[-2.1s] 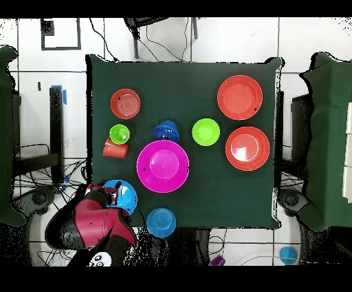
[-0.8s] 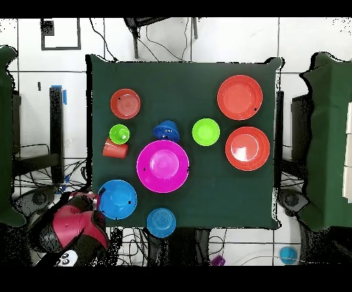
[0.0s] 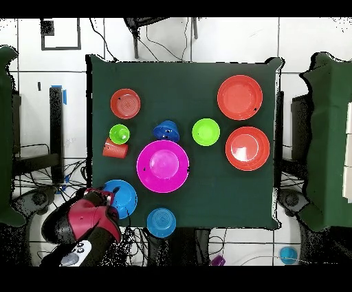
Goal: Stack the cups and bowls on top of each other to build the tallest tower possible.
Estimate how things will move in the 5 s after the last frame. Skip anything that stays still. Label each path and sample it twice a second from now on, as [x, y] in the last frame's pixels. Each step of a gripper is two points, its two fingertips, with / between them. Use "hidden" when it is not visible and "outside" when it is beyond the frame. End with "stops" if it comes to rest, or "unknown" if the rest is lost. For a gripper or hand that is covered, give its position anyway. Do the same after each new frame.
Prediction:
gripper: [106, 185]/[116, 187] [113, 181]/[123, 184] [110, 182]/[120, 184] [94, 180]/[104, 181] [92, 180]/[102, 181] [101, 180]/[111, 182] [110, 178]/[120, 180] [115, 175]/[124, 178] [121, 175]/[124, 176] [124, 175]/[124, 175] [124, 175]/[125, 176]

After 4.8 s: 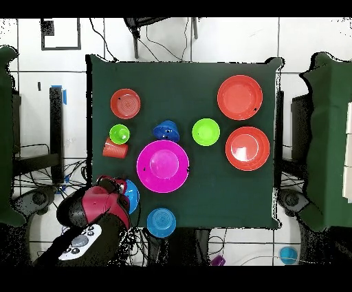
gripper: [124, 175]/[124, 175] [120, 174]/[129, 177] [120, 174]/[129, 177] [119, 175]/[129, 177] [114, 181]/[124, 183] [108, 182]/[118, 185] [104, 175]/[114, 178] [104, 175]/[114, 178] [108, 175]/[118, 177] [111, 173]/[120, 176] [112, 175]/[121, 178]

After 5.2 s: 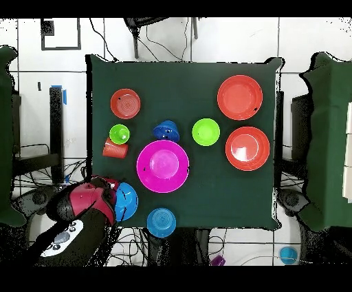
gripper: [112, 175]/[121, 178] [112, 175]/[121, 178] [99, 181]/[108, 184] [81, 183]/[91, 186] [80, 185]/[91, 188] [91, 191]/[102, 194] [99, 197]/[110, 201] [87, 211]/[98, 215] [83, 214]/[95, 217] [94, 206]/[105, 209] [100, 203]/[110, 206]

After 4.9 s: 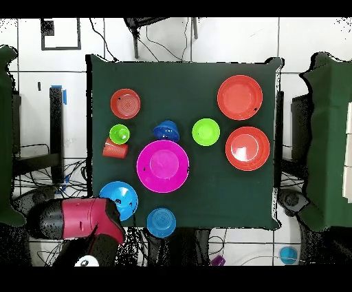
gripper: [100, 203]/[110, 206] [102, 198]/[112, 202] [105, 198]/[114, 201] [104, 197]/[114, 200] [105, 200]/[115, 202] [120, 196]/[130, 199] [145, 192]/[154, 196] [147, 192]/[157, 195] [146, 191]/[156, 193] [144, 191]/[155, 193] [150, 193]/[161, 194]

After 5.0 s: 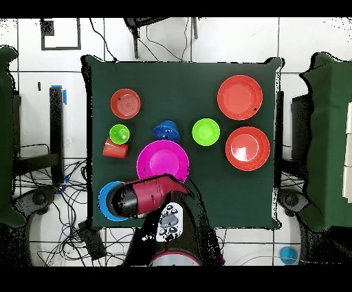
gripper: [149, 192]/[160, 194] [156, 194]/[167, 195] [154, 196]/[164, 196] [135, 199]/[145, 199] [127, 198]/[138, 198] [129, 197]/[139, 198] [113, 199]/[123, 200] [96, 199]/[107, 201] [101, 195]/[112, 198] [104, 194]/[114, 197] [109, 193]/[119, 196]

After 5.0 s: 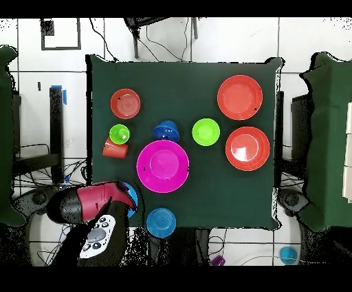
large magenta bowl: [163, 166] [163, 166] [163, 166] [163, 166] [161, 169] [160, 172] [163, 181] [176, 179] [186, 181] [175, 172] [179, 174]
gripper: [109, 193]/[119, 196] [121, 184]/[131, 187] [134, 180]/[144, 183] [138, 181]/[148, 183] [137, 185]/[147, 188] [135, 187]/[145, 189] [139, 188]/[141, 189] [140, 189]/[140, 189] [140, 188]/[140, 188] [140, 189]/[140, 189] [136, 189]/[142, 190]

